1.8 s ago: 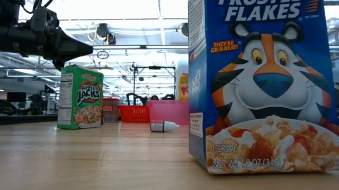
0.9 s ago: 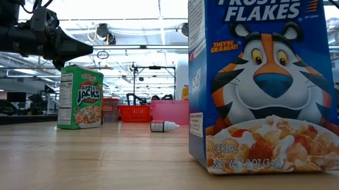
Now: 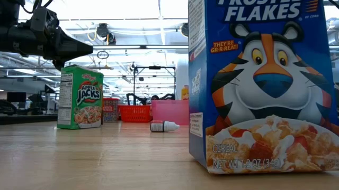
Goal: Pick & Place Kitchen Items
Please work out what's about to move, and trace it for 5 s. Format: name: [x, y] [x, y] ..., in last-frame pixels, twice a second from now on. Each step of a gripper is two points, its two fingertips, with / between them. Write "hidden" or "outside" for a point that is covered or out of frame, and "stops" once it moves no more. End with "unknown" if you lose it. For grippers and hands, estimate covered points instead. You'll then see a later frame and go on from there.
robot's right gripper: [195, 93]/[200, 93] [196, 74]/[200, 75] [198, 49]/[199, 53] [210, 59]/[208, 66] [211, 93]/[215, 97] [214, 122]/[221, 122] [214, 133]/[222, 131] [217, 132]/[218, 132] [217, 133]/[219, 132] [220, 135]/[223, 133] [238, 140]/[239, 136]

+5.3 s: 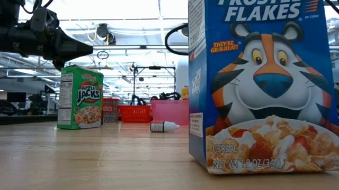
robot's right gripper: [250, 147]/[250, 142] [248, 142]/[248, 140] [240, 117]/[241, 117] [228, 92]/[229, 93] [216, 85]/[218, 85] [215, 83]/[218, 83] [212, 79]/[215, 80] [210, 89]/[213, 89] [207, 86]/[211, 87] [202, 75]/[204, 77] [222, 67]/[220, 72]

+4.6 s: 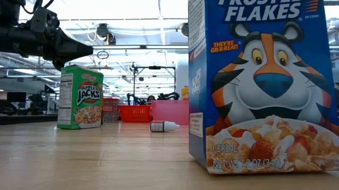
robot's right gripper: [204, 73]/[205, 76] [229, 65]/[226, 71] [254, 92]/[249, 96] [261, 112]/[254, 113] [262, 117]/[255, 117] [260, 136]/[254, 136] [254, 148]/[250, 146] [252, 142]/[250, 141] [230, 98]/[229, 98] [216, 77]/[218, 78] [222, 82]/[224, 83]

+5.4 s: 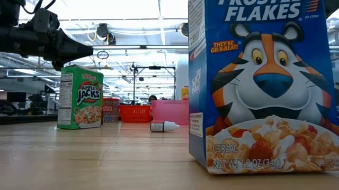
robot's left gripper: [94, 51]/[94, 50] [94, 52]/[94, 50] [94, 51]/[94, 50] [94, 51]/[94, 50] [94, 51]/[94, 50] [94, 51]/[94, 50] [94, 51]/[94, 50] [91, 30]/[90, 28] [117, 30]/[112, 24] [142, 63]/[136, 55] [154, 96]/[151, 93]
robot's right gripper: [222, 80]/[224, 81] [218, 84]/[220, 85] [211, 87]/[213, 87] [214, 92]/[217, 93] [212, 91]/[217, 92] [194, 76]/[196, 78] [187, 59]/[187, 63] [193, 52]/[191, 57] [196, 51]/[194, 57] stops

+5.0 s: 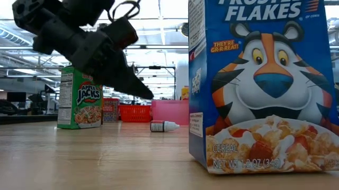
small white dropper bottle with red label: [164, 126] [164, 126] [164, 126] [164, 125] [166, 120] [178, 84] [187, 60] [190, 57] [191, 55] stops
robot's left gripper: [154, 98]/[152, 96] [154, 114]/[151, 115] [159, 127]/[158, 130] [159, 132]/[158, 134] [165, 120]/[165, 121] [173, 83]/[174, 82] [185, 59]/[186, 57] [187, 56]/[187, 54] [188, 53]/[188, 51] stops
robot's right gripper: [197, 50]/[194, 56] [197, 50]/[194, 56] [197, 50]/[194, 56] [197, 50]/[194, 56] [197, 50]/[194, 56] [197, 50]/[194, 56] [193, 51]/[191, 56] [193, 51]/[190, 57] [191, 56]/[188, 62] [186, 65]/[185, 68] [186, 65]/[186, 65]

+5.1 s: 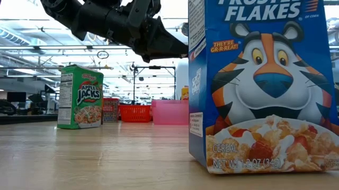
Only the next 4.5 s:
robot's left gripper: [187, 54]/[188, 51] [187, 56]/[188, 54] [186, 57]/[187, 55] [187, 57]/[187, 55] [187, 57]/[187, 55] [186, 57]/[187, 55] [183, 58]/[185, 54] [164, 53]/[167, 49] stops
robot's right gripper: [186, 64]/[186, 64] [189, 63]/[187, 67] [188, 50]/[186, 55] [190, 55]/[188, 59] [189, 56]/[188, 59] [189, 57]/[189, 58] [191, 63]/[190, 64] [204, 68]/[204, 69] [216, 78]/[217, 78] [223, 80]/[225, 80]

